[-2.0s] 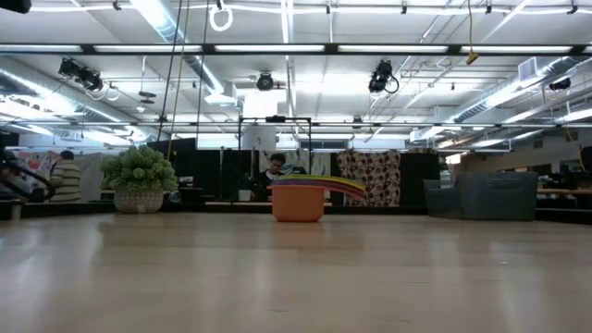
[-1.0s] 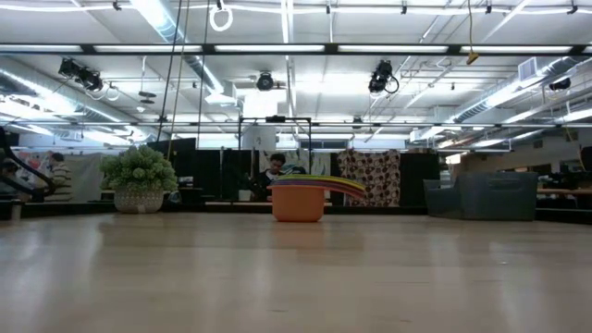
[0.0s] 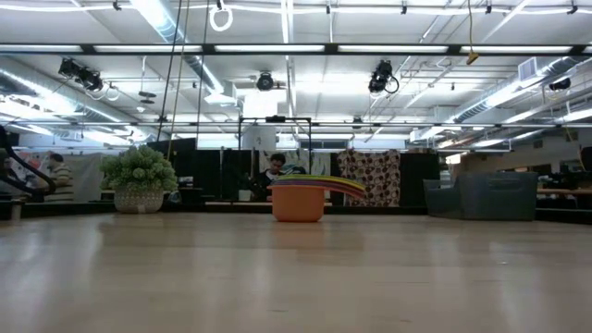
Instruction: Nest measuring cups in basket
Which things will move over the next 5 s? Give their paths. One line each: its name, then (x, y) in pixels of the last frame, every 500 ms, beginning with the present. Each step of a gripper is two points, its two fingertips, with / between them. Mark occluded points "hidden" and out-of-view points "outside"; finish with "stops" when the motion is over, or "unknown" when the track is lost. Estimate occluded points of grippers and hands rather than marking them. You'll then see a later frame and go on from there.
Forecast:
small purple measuring cup: hidden hidden hidden (5, 236) (72, 173) (202, 105) (274, 112) (295, 145) (296, 164) (293, 176) (292, 179)
robot's left gripper: outside outside outside outside (13, 184)/(11, 183) (203, 119)/(202, 118) (269, 118)/(269, 118) (286, 159)/(286, 159) (295, 181)/(295, 181) (286, 181)/(285, 180) (295, 160)/(294, 160)

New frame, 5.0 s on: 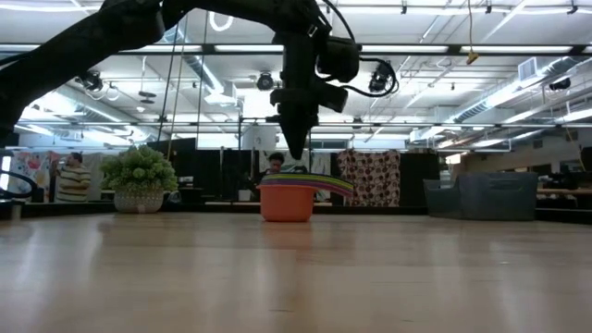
robot's left gripper: (295, 160)/(294, 160) (288, 116)/(291, 110) (270, 48)/(271, 44) (258, 27)/(260, 24) outside (203, 46)/(206, 42) (203, 105)/(206, 101) (219, 111)/(228, 99) (219, 120)/(231, 106) (219, 124)/(231, 111) (227, 152)/(241, 139)
robot's right gripper: outside outside outside (387, 15)/(387, 15) (389, 21)/(389, 22) (387, 20)/(387, 22) (383, 19)/(383, 21) stops

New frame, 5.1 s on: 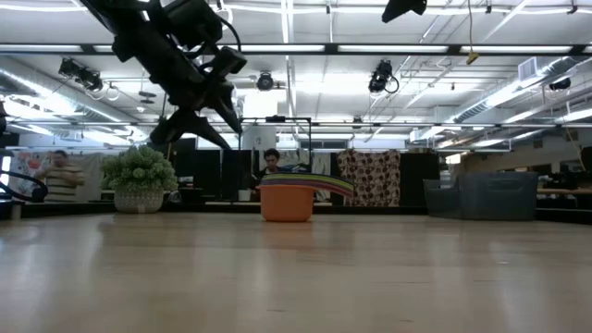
robot's left gripper: (229, 151)/(242, 138) (226, 150)/(240, 136) (222, 154)/(235, 141) (222, 154)/(235, 141) (220, 144)/(232, 129) (222, 118)/(232, 101) (223, 113)/(232, 96) (222, 106)/(231, 88) (217, 82)/(223, 63) (192, 125)/(200, 116) (201, 136)/(210, 127)
robot's right gripper: (382, 19)/(383, 21) (382, 19)/(383, 21) (382, 10)/(381, 16) (371, 31)/(367, 41) (360, 55)/(358, 68) (335, 40)/(331, 56) (328, 43)/(322, 56) (315, 28)/(312, 43) (302, 64)/(306, 65) (264, 110)/(276, 117) (306, 159)/(317, 164)

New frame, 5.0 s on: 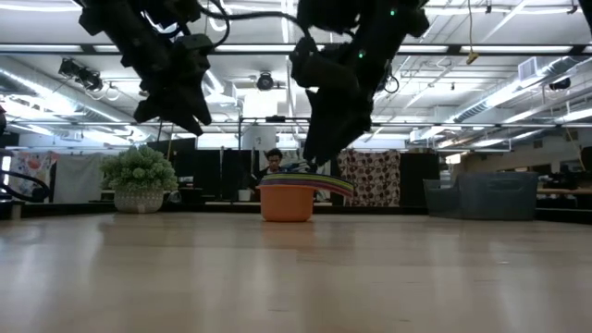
robot's right gripper: (306, 159)/(317, 164) (318, 193)/(328, 197) (321, 197)/(330, 194) (313, 187)/(321, 183) (296, 136)/(303, 143) (277, 106)/(284, 123) (280, 140)/(284, 137) (288, 168)/(286, 155) (292, 187)/(289, 171) (294, 185)/(292, 168) (301, 192)/(300, 178)

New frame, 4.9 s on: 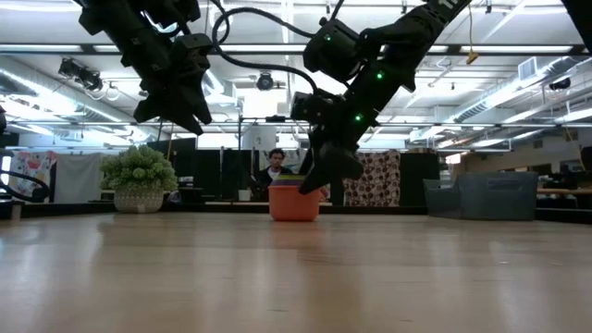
stack of colorful nested measuring cups: (296, 197) (298, 197) (300, 197) (302, 197) (300, 196) (292, 193) (278, 195) stops
small purple measuring cup: (296, 179) (298, 180) (300, 180) (302, 180) (300, 179) (300, 186) (300, 196) (319, 207) (334, 215) stops
robot's right gripper: (301, 192)/(299, 177) (300, 194)/(298, 183) (298, 194)/(296, 186) (297, 193)/(295, 188) (296, 191)/(294, 189) (297, 194)/(296, 192) (298, 195)/(297, 194) (322, 209)/(321, 208) (338, 217)/(334, 215) (335, 196)/(326, 193) (356, 183)/(351, 177)

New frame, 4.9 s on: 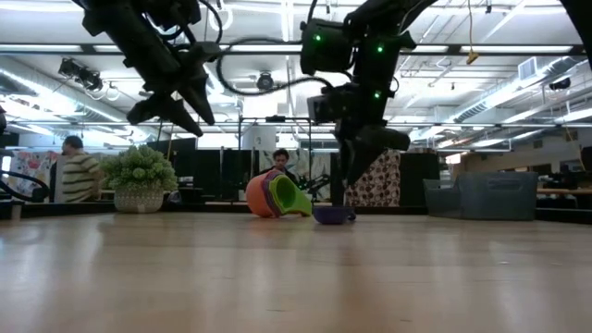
robot's left gripper: (202, 137)/(214, 128) (211, 133)/(223, 124) (225, 168)/(236, 160) (241, 176)/(251, 166) (244, 185)/(254, 176) stops
robot's right gripper: (351, 184)/(344, 178) (345, 172)/(341, 170) (315, 148)/(312, 147) (306, 141)/(302, 142) (303, 158)/(298, 157) (295, 165)/(291, 165) (292, 167)/(288, 166) (296, 172)/(292, 169) (306, 176)/(299, 172) (305, 174)/(300, 171) (300, 171)/(298, 170)

